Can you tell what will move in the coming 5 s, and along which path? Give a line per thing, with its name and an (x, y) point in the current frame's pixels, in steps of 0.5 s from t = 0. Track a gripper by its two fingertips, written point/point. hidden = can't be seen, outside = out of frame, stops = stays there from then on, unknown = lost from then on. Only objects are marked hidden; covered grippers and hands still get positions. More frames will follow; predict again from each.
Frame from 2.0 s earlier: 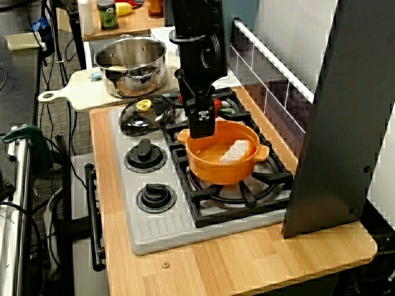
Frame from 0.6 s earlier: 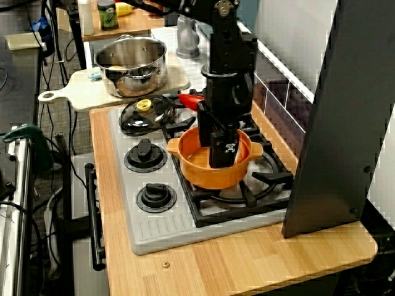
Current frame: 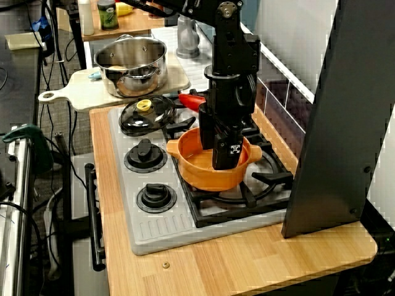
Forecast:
orange pot: (214, 158) (214, 158) (212, 158) (209, 155) (205, 153) (203, 151) (202, 149) (201, 148) (198, 147) (197, 150) (194, 148)
salmon sushi piece: hidden hidden hidden hidden (218, 150) (218, 148) (217, 146) (215, 146) (211, 146) (208, 146) (207, 146)
black robot gripper: (210, 149)/(225, 168) (209, 149)/(227, 168) (207, 150)/(230, 166) (206, 149)/(229, 161) (204, 147)/(228, 156) (201, 146)/(227, 152) (199, 146)/(226, 149) (198, 143)/(223, 144) (199, 139)/(208, 138) (193, 139)/(203, 137) (189, 141)/(198, 140)

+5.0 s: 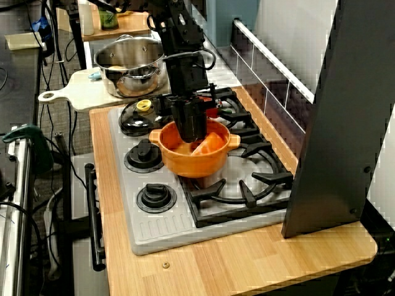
orange pot: (194, 148) (193, 144) (191, 142) (191, 142) (193, 144) (198, 151) (199, 151) (198, 149) (201, 144) (201, 142) (198, 144)
salmon sushi piece: (207, 146) (202, 145) (199, 142) (199, 142) (200, 147) (202, 154) (203, 155) (203, 153) (205, 149) stops
black robot gripper: (189, 141)/(198, 140) (180, 140)/(203, 139) (177, 137)/(204, 136) (177, 137)/(204, 135) (183, 145)/(210, 146) (190, 155)/(217, 159) (192, 155)/(218, 160) (193, 150)/(218, 155) (198, 144)/(222, 153) (199, 142)/(222, 152) (196, 139)/(217, 150)

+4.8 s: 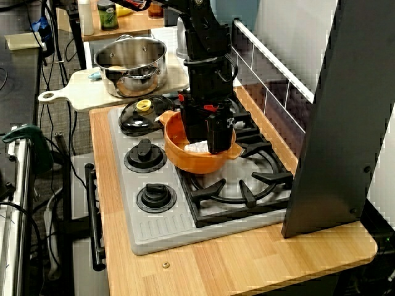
black robot gripper: (197, 142)/(220, 152) (194, 136)/(213, 147) (192, 131)/(211, 142) (192, 127)/(210, 137) (194, 120)/(214, 129) (196, 114)/(216, 122) (194, 112)/(213, 121) (191, 110)/(209, 121) (185, 110)/(202, 123) (176, 110)/(192, 124) (178, 112)/(194, 127)

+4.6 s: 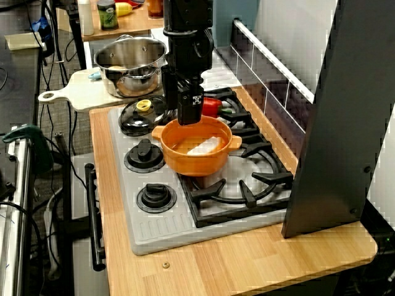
orange pot: (196, 146) (196, 146) (196, 146) (196, 146) (196, 146) (196, 146) (196, 146) (196, 146) (196, 146) (209, 143) (207, 139)
salmon sushi piece: (206, 147) (206, 147) (206, 147) (206, 147) (206, 147) (206, 147) (206, 147) (205, 149) (206, 149) (223, 144) (222, 140)
black robot gripper: (173, 110)/(189, 124) (179, 112)/(195, 127) (184, 115)/(200, 131) (189, 117)/(205, 134) (188, 118)/(203, 134) (188, 117)/(203, 133) (189, 115)/(206, 131) (191, 121)/(207, 138) (197, 121)/(209, 135) (200, 126)/(204, 131) (197, 121)/(200, 125)

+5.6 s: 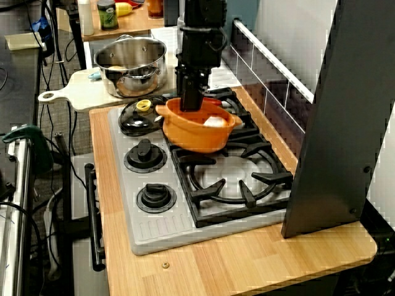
orange pot: (198, 125) (183, 93) (165, 69) (145, 54) (139, 50) (139, 43) (138, 40) (134, 40) (138, 46) (158, 60) (174, 64)
salmon sushi piece: (212, 126) hidden hidden (157, 50) (156, 48) (155, 41) (154, 39) (149, 40) (153, 46) (175, 62) (190, 67)
black robot gripper: (188, 107)/(191, 111) (175, 75)/(178, 79) (160, 50)/(162, 55) (142, 38)/(144, 43) (137, 31)/(139, 36) (137, 23)/(139, 27) (137, 18)/(138, 22) (132, 18)/(134, 22) (134, 22)/(136, 27) (151, 36)/(153, 40) (165, 41)/(167, 46)

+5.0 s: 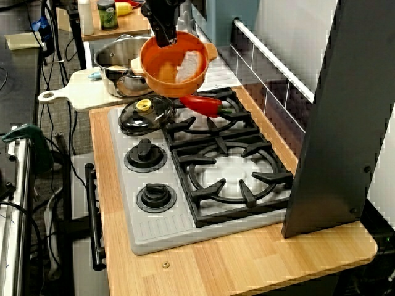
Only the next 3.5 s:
orange pot: (174, 64) (183, 57) (191, 69) (191, 75) (190, 72) (187, 56) (186, 41) (189, 42)
salmon sushi piece: (190, 67) (198, 60) (206, 73) (206, 80) (203, 78) (201, 61) (201, 47) (201, 50)
black robot gripper: (165, 41)/(167, 46) (172, 36)/(175, 40) (180, 50)/(183, 54) (181, 58)/(185, 62) (179, 54)/(183, 58) (175, 35)/(178, 40) (175, 20)/(178, 25) (176, 24)/(180, 28)

